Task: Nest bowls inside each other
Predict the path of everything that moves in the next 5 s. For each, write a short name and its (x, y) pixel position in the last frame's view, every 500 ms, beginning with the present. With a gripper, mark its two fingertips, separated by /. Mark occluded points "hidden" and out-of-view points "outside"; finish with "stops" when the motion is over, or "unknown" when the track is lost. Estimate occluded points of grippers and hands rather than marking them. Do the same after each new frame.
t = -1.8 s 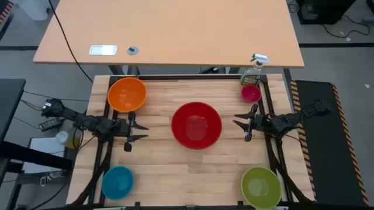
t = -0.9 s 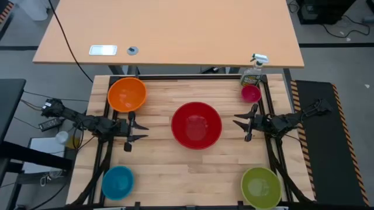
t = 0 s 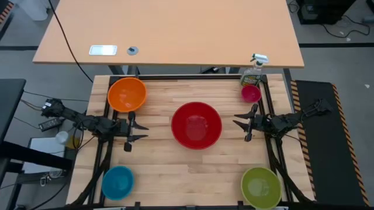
robot's left gripper: (149, 130)/(148, 135) (148, 129)/(148, 134) (147, 126)/(146, 131) (144, 121)/(144, 126) (146, 117)/(147, 122) (142, 114)/(143, 119) (142, 119)/(141, 124) (139, 113)/(140, 119) stops
robot's right gripper: (233, 120)/(234, 115) (233, 120)/(234, 115) (242, 109)/(242, 105) (245, 101)/(246, 98) (208, 94)/(210, 90) (170, 98)/(172, 94) (150, 106)/(151, 102) (140, 106)/(142, 98) (140, 100)/(144, 93) (143, 101)/(147, 94) (148, 110)/(150, 102)

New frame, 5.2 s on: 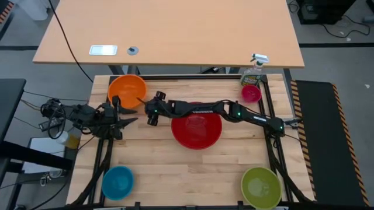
orange bowl: (127, 92) (128, 91) (128, 91) (128, 91) (133, 96) (144, 106) (145, 107) (145, 106) (146, 108) (149, 109) (152, 111)
robot's left gripper: (138, 113)/(138, 118) (138, 108)/(140, 112) (139, 101)/(142, 104) (135, 96)/(139, 98) (146, 104)/(149, 107) (154, 106)/(156, 110) (148, 102)/(151, 105) (147, 103)/(149, 107) (146, 105)/(148, 109) stops
robot's right gripper: (147, 110)/(150, 102) (154, 109)/(157, 101) (163, 109)/(165, 102) (161, 106)/(163, 99) (165, 105)/(166, 99) (164, 103)/(166, 97) (160, 100)/(164, 93) (161, 105)/(166, 99) (160, 104)/(165, 98) (167, 102)/(171, 96) (166, 104)/(170, 100)

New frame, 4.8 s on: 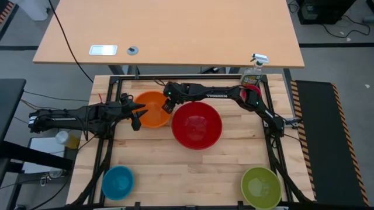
red bowl: (196, 125) (200, 126) (204, 127) (207, 127) (207, 127) (206, 128) (204, 130) (202, 132) stops
orange bowl: (152, 110) (153, 113) (154, 116) (166, 121) (191, 122) (203, 120) (201, 127) (199, 134) stops
robot's left gripper: (146, 106)/(148, 110) (145, 106)/(148, 110) (143, 105)/(145, 110) (136, 106)/(137, 111) (136, 106)/(137, 111) (136, 106)/(137, 111) (136, 106)/(137, 111) (136, 106)/(137, 111) (136, 106)/(137, 111) (135, 104)/(136, 109) (134, 102)/(135, 107)
robot's right gripper: (167, 102)/(171, 98) (166, 103)/(168, 101) (162, 100)/(162, 100) (166, 99)/(166, 99) (198, 102)/(198, 101) (213, 102)/(213, 101) (210, 113)/(212, 112) (198, 115)/(202, 108) (210, 130)/(214, 122) (237, 166)/(238, 157) (251, 175)/(252, 166)

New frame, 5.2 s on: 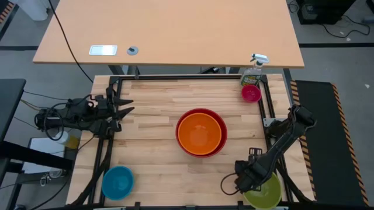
green bowl: (261, 188) (261, 190) (239, 187) (211, 151) (202, 133) stops
robot's left gripper: (134, 102)/(135, 107) (134, 102)/(135, 107) (134, 102)/(135, 108) (134, 102)/(135, 108) (134, 103)/(135, 108) (138, 105)/(139, 110) (145, 108)/(146, 113) (146, 112)/(146, 117) (144, 145)/(141, 150) (133, 164)/(129, 170) (130, 166)/(126, 172)
robot's right gripper: (254, 175)/(255, 165) (254, 173)/(253, 169) (239, 167)/(239, 166) (216, 134)/(216, 134) (214, 119)/(214, 118) (213, 122)/(216, 120) (215, 114)/(220, 110) (213, 122)/(217, 117) (216, 130)/(219, 124) stops

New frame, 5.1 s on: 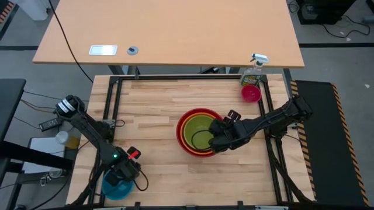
blue bowl: (117, 183) (147, 161) (177, 139) (196, 127) (200, 128) (202, 130) stops
small pink bowl: (251, 94) (251, 94) (251, 94) (251, 94) (251, 94) (251, 94) (251, 94) (251, 94) (251, 96) (252, 97) (246, 102)
robot's left gripper: (129, 168)/(126, 171) (141, 166)/(141, 166) (179, 123)/(179, 123) (197, 116)/(197, 116) (199, 116)/(199, 120) (192, 108)/(191, 117) (175, 113)/(175, 121) (166, 125)/(166, 133) (166, 123)/(165, 131) (165, 123)/(165, 131) (162, 118)/(163, 125)
robot's right gripper: (217, 129)/(220, 123) (218, 128)/(221, 123) (228, 121)/(232, 116) (227, 118)/(232, 113) (227, 119)/(232, 115) (232, 121)/(236, 117) (231, 117)/(235, 113) (238, 106)/(244, 102) (240, 100)/(248, 96) (243, 102)/(247, 99) (242, 107)/(243, 107)

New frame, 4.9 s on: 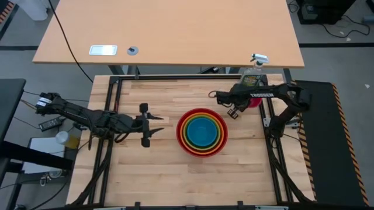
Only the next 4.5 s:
small pink bowl: (252, 99) (220, 115) (202, 130) stops
robot's left gripper: (163, 119)/(164, 127) (161, 118)/(162, 126) (161, 118)/(162, 126) (161, 118)/(162, 126) (158, 123)/(158, 131) (148, 117)/(148, 125) (143, 116)/(144, 123) (146, 118)/(147, 125) (142, 116)/(143, 123) (144, 123)/(143, 130)
robot's right gripper: (244, 106)/(245, 105) (217, 125)/(217, 125) (199, 142)/(199, 140) (199, 146)/(201, 137) (204, 131)/(206, 123) (210, 120)/(212, 114) (221, 108)/(223, 103) (223, 110)/(225, 106) (229, 108)/(231, 104) (230, 109)/(232, 104)

